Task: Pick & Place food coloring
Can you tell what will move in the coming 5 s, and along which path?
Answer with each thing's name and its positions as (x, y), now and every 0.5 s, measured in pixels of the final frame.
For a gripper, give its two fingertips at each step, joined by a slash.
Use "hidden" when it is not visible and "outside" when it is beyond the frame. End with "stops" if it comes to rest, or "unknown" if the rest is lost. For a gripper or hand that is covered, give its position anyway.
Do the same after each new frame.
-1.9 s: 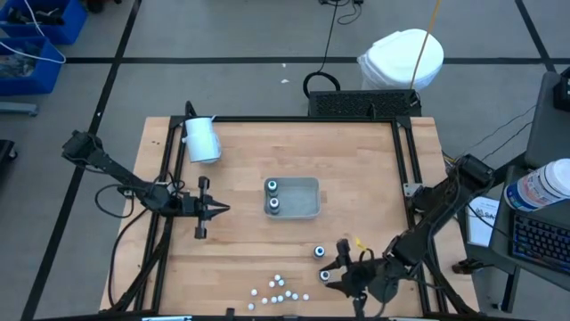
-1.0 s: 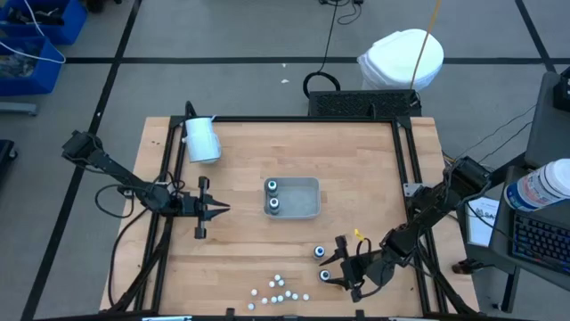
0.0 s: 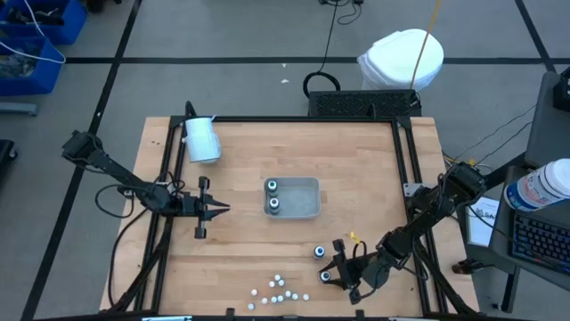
white-capped food coloring bottle: (325, 276) (320, 272) (315, 267) (301, 225) (288, 184) (286, 185) (284, 187) stops
robot's right gripper: (322, 282)/(320, 273) (321, 281)/(319, 274) (315, 281)/(313, 272) (292, 201)/(293, 192) (283, 182)/(285, 176) (280, 183)/(282, 177) (279, 185)/(281, 179) (279, 187)/(281, 181) (278, 187)/(280, 180) (278, 187)/(282, 177) (302, 198)/(302, 190)

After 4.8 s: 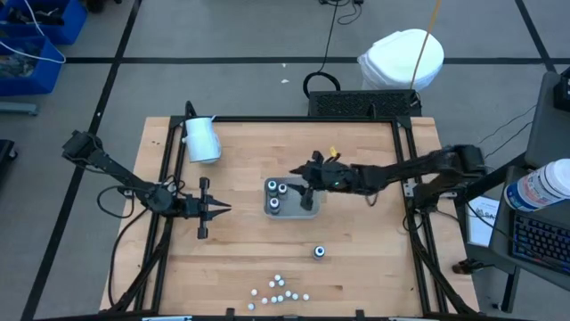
white-capped food coloring bottle: (319, 253) (319, 253) (319, 253) (319, 253) (319, 253) (319, 253) (319, 253) (319, 253) (319, 253) (319, 251) (304, 251)
robot's left gripper: (232, 206)/(232, 209) (232, 195)/(232, 198) (233, 207)/(233, 209) (256, 219)/(256, 219) (309, 250)/(310, 262) (320, 239)/(324, 260) (320, 241)/(322, 261) (322, 240)/(323, 260) (321, 241)/(322, 259) (322, 245)/(322, 253) (310, 247)/(310, 256)
robot's right gripper: (287, 185)/(290, 174) (326, 201)/(326, 201) (341, 199)/(341, 199) (348, 218)/(348, 218) (351, 215)/(351, 215) (349, 207)/(349, 207) stops

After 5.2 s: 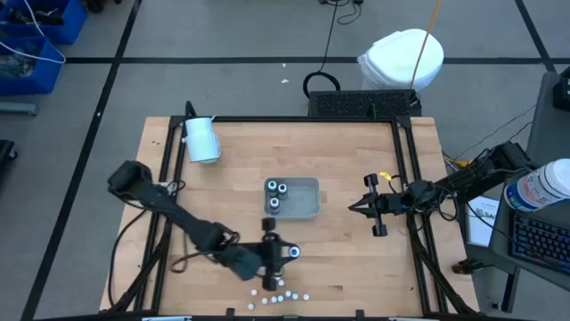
white-capped food coloring bottle: (294, 252) (274, 244) (268, 238) (279, 227) (287, 218) (289, 230) (289, 238) (289, 235) (289, 226) (286, 224) (287, 221)
robot's left gripper: (296, 247)/(297, 256) (268, 236)/(270, 245) (272, 232)/(274, 241) (285, 225)/(286, 234) (286, 204)/(289, 211) (295, 226)/(297, 235) (289, 242)/(291, 251) (292, 219)/(295, 227) (289, 221)/(293, 229) (287, 218)/(291, 226) (290, 214)/(293, 222)

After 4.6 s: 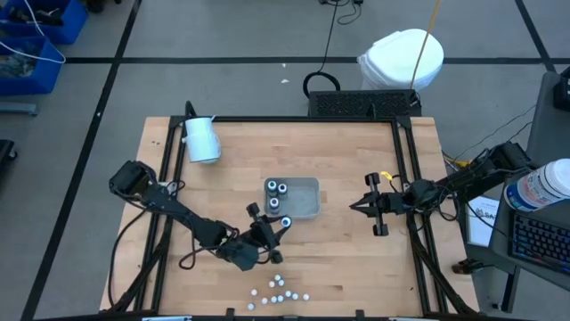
white-capped food coloring bottle: (286, 223) (287, 221) (288, 219) (288, 218) (288, 217) (288, 216) (288, 215) (287, 214) (287, 213) (286, 210) (286, 207)
robot's left gripper: (287, 215)/(291, 223) (290, 214)/(293, 222) (290, 210)/(294, 218) (289, 211)/(293, 219) (289, 212)/(293, 220) (290, 209)/(294, 217) (290, 208)/(294, 215) (290, 208)/(294, 216) (288, 207)/(292, 215) (288, 207)/(292, 215) (286, 200)/(291, 207)

